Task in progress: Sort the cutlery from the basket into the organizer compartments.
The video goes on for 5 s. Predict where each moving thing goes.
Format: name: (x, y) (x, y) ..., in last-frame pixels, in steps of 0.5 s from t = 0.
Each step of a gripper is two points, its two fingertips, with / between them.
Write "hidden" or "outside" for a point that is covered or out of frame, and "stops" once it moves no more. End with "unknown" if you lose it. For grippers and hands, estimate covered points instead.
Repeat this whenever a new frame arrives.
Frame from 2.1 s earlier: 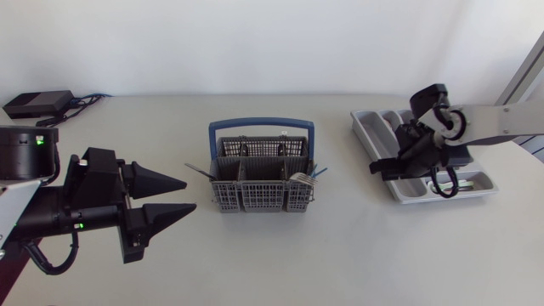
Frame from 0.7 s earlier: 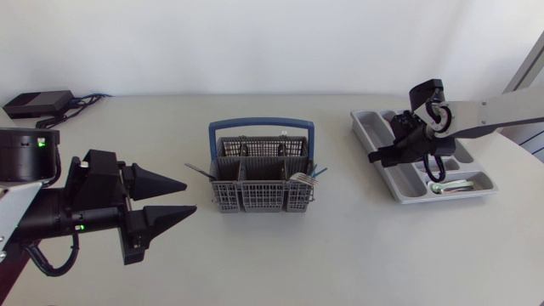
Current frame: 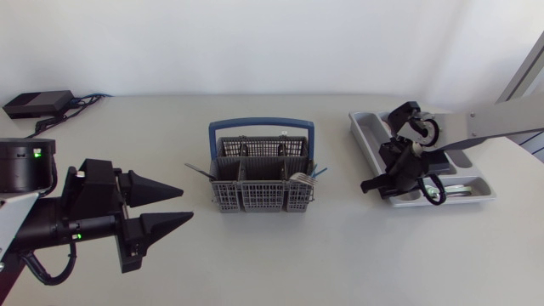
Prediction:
robot's left gripper: (185, 199)/(195, 223) (180, 197)/(191, 220) (186, 190)/(197, 212) (203, 180)/(217, 198) (218, 174)/(232, 192) (230, 168)/(245, 186) (229, 175)/(232, 180) (228, 165)/(229, 166) (221, 172)/(223, 174) (209, 175)/(217, 186) (214, 187)/(219, 198)
robot's right gripper: (381, 199)/(389, 198) (358, 182)/(376, 178) (360, 153)/(385, 145) (355, 177)/(380, 167) (355, 181)/(380, 170) (358, 186)/(382, 174) (358, 186)/(382, 174) (354, 181)/(379, 167) (352, 187)/(377, 172) (349, 194)/(375, 177) (348, 198)/(374, 181)

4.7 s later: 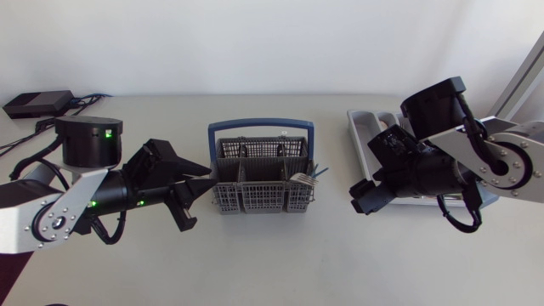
silver table knife: (212, 183) (212, 185) (212, 186) (213, 187) (201, 165) (185, 138) (175, 120) (186, 140) (193, 152) (200, 163) (204, 167)
robot's left gripper: (212, 177)/(219, 188) (212, 186)/(218, 197) (214, 187)/(218, 196) (219, 192)/(220, 196) (219, 191)/(219, 191) (206, 154)/(206, 154) (182, 130)/(182, 130) (191, 146)/(191, 146) (204, 171)/(204, 171) (209, 175)/(209, 175) (211, 178)/(211, 178)
robot's right gripper: (349, 196)/(375, 179) (346, 199)/(371, 181) (340, 203)/(365, 184) (336, 208)/(360, 188) (335, 210)/(359, 190) (334, 198)/(359, 175) (316, 185)/(343, 153) (273, 225)/(294, 179) (242, 228)/(259, 184) (229, 235)/(239, 206) (229, 230)/(231, 223)

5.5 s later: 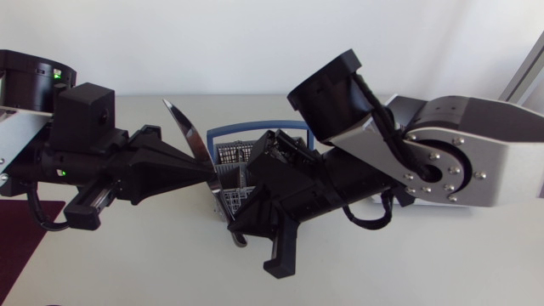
silver table knife: (208, 171) (208, 171) (208, 171) (225, 163) (306, 122) (388, 81) (437, 74) (450, 94) (442, 122) hidden hidden
robot's left gripper: (214, 182)/(214, 182) (215, 182)/(215, 182) (216, 184)/(216, 184) (215, 172)/(213, 178) (141, 55)/(147, 57) (131, 51)/(126, 51) (162, 95)/(187, 100) (182, 128)/(214, 144) (182, 134)/(212, 152) (181, 143)/(210, 161) (178, 155)/(207, 175)
robot's right gripper: (228, 233)/(230, 227) (225, 242)/(233, 218) (223, 239)/(231, 216) (229, 231)/(230, 229) (270, 189)/(271, 187) (368, 115)/(369, 114) (422, 116)/(424, 116) (459, 119)/(460, 119) (441, 151)/(443, 151) (436, 156)/(441, 157) (444, 142)/(462, 142)

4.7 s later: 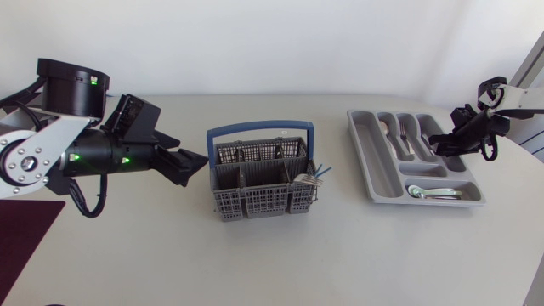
gray cutlery basket with blue handle: (263, 173) (263, 173) (263, 173) (263, 173) (263, 173) (263, 173) (263, 173) (263, 175) (270, 179) stops
silver fork: (302, 185) (302, 185) (302, 185) (302, 185) (302, 185) (302, 185) (302, 185) (303, 184) (299, 180) (270, 154) (272, 141)
robot's left gripper: (180, 149)/(210, 168) (180, 166)/(208, 187) (210, 174)/(232, 209) (262, 163)/(280, 203) (283, 159)/(298, 196) (296, 163)/(306, 189) (304, 173)/(308, 187) (309, 178)/(309, 180) (307, 174)/(307, 174) (278, 137)/(278, 137) (270, 110)/(270, 110)
robot's right gripper: (436, 157)/(446, 157) (422, 125)/(443, 122) (369, 167)/(384, 156) (365, 194)/(380, 179) (364, 203)/(378, 187) (364, 206)/(378, 189) (364, 207)/(378, 189) (364, 208)/(378, 190) (364, 208)/(378, 191) (364, 209)/(377, 191) (357, 198)/(371, 179)

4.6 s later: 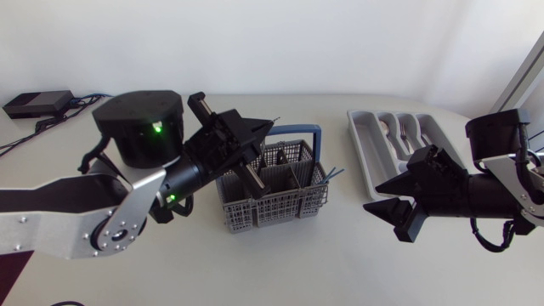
silver fork: (263, 148) (274, 139) (285, 131) (298, 131) (300, 131) (300, 133) (301, 136) (330, 131) (407, 112) (431, 122) (427, 120)
robot's left gripper: (274, 131)/(274, 131) (270, 105)/(270, 105) (282, 81)/(282, 81) (294, 95)/(294, 95) (296, 94)/(296, 94) (295, 96)/(295, 96) (287, 85)/(307, 89) (243, 7)/(290, 5) (233, 46)/(276, 61) (278, 122)/(310, 153) (288, 142)/(314, 177)
robot's right gripper: (362, 209)/(375, 191) (355, 189)/(370, 169) (330, 138)/(349, 121) (292, 122)/(311, 112) (282, 130)/(296, 123) (288, 127)/(290, 126) (288, 132)/(288, 132) (310, 131)/(310, 131) (403, 103)/(403, 103) (426, 117)/(427, 117) (420, 117)/(420, 117)

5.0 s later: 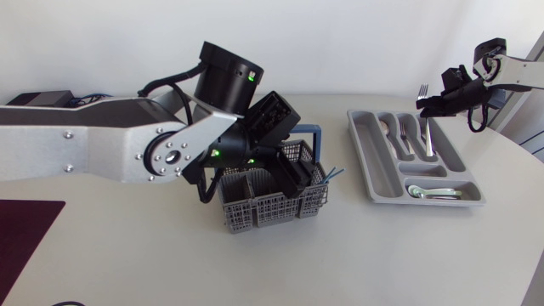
silver fork: (427, 120) (419, 127) (410, 135) (406, 138) (406, 138) (406, 138) (406, 138) (406, 138) hidden hidden hidden
thin blue stick: (318, 187) (318, 187) (318, 187) (318, 187) (318, 187) (317, 182) (316, 173) (317, 164) (323, 153) (329, 143) (329, 140)
robot's left gripper: (288, 142)/(314, 177) (291, 153)/(314, 189) (300, 157)/(321, 195) (315, 165)/(328, 192) (328, 171)/(336, 186) (335, 181)/(336, 183) (333, 168)/(333, 168) (329, 125)/(329, 125) (324, 90)/(324, 90) (330, 108)/(330, 108) (328, 105)/(328, 105)
robot's right gripper: (420, 117)/(420, 117) (408, 135)/(408, 135) (402, 140)/(415, 140) (414, 133)/(435, 132) (407, 142)/(430, 139) (400, 146)/(423, 141) (394, 145)/(418, 137) (384, 131)/(410, 117) (350, 169)/(368, 141) (321, 177)/(333, 154) (317, 170)/(320, 164)

